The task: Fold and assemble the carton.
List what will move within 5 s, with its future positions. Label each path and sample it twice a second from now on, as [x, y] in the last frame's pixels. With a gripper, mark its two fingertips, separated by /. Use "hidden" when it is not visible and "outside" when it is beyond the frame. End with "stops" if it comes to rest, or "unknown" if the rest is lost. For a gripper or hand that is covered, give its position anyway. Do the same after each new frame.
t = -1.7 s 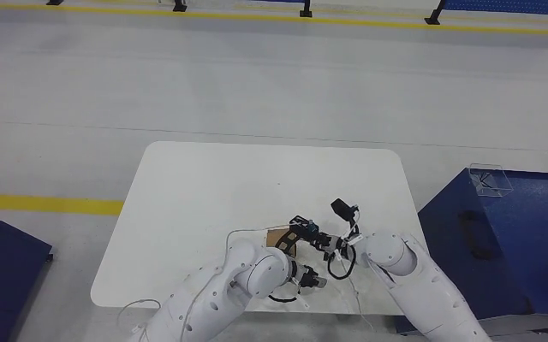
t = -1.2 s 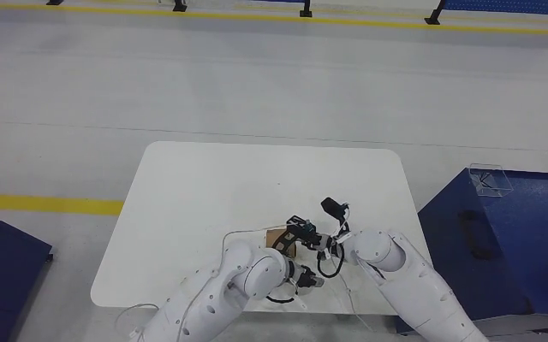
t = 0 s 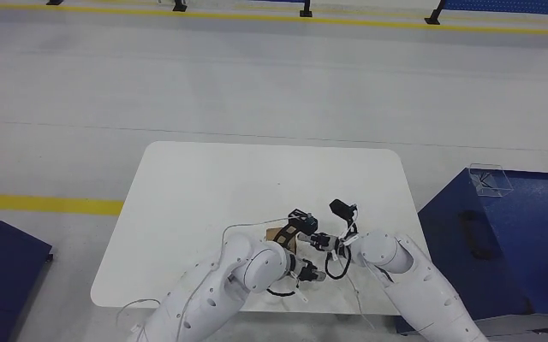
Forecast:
robot's left gripper: [285, 251]/[328, 280] [286, 252]/[329, 280] [286, 253]/[329, 280] [286, 253]/[329, 280] [280, 254]/[324, 280] [283, 253]/[326, 278] [266, 225]/[292, 270] [263, 214]/[277, 260] [270, 213]/[275, 262] [275, 218]/[276, 265] [277, 222]/[277, 266]
robot's right gripper: [297, 235]/[329, 251] [291, 238]/[324, 252] [292, 234]/[324, 250] [290, 231]/[321, 247] [284, 237]/[319, 250] [284, 230]/[315, 247] [295, 222]/[324, 244] [302, 224]/[329, 249] [311, 216]/[336, 243] [316, 212]/[339, 241] [314, 211]/[337, 240]

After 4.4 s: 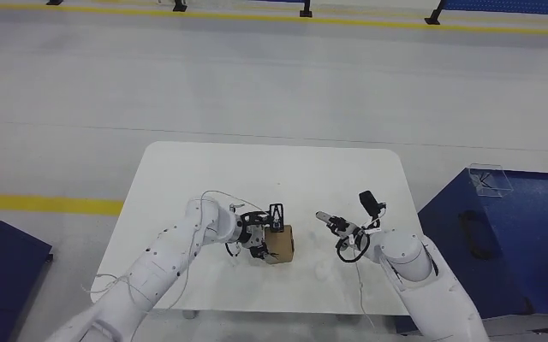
brown cardboard carton: [278, 245] [280, 245] [282, 244] [296, 238] [286, 248] [265, 250] [259, 245] stops
robot's left gripper: [274, 218]/[276, 265] [277, 221]/[277, 267] [279, 226]/[279, 258] [295, 217]/[299, 249] [273, 237]/[285, 238] [258, 245]/[275, 244] [246, 185]/[264, 203] [286, 218]/[288, 227] [279, 237]/[280, 238] [272, 237]/[272, 238] [274, 237]/[274, 237]
robot's right gripper: [316, 212]/[339, 241] [314, 211]/[338, 240] [314, 211]/[338, 240] [332, 196]/[342, 236] [333, 197]/[341, 239] [328, 199]/[338, 240] [321, 202]/[333, 243] [318, 205]/[332, 245] [316, 206]/[332, 246] [313, 205]/[330, 244] [311, 204]/[328, 244]

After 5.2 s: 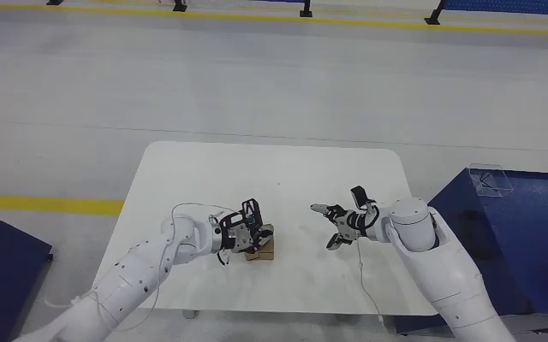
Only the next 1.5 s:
robot's left gripper: [272, 236]/[272, 237] [275, 238]/[275, 238] [279, 226]/[279, 227] [248, 218]/[255, 233]

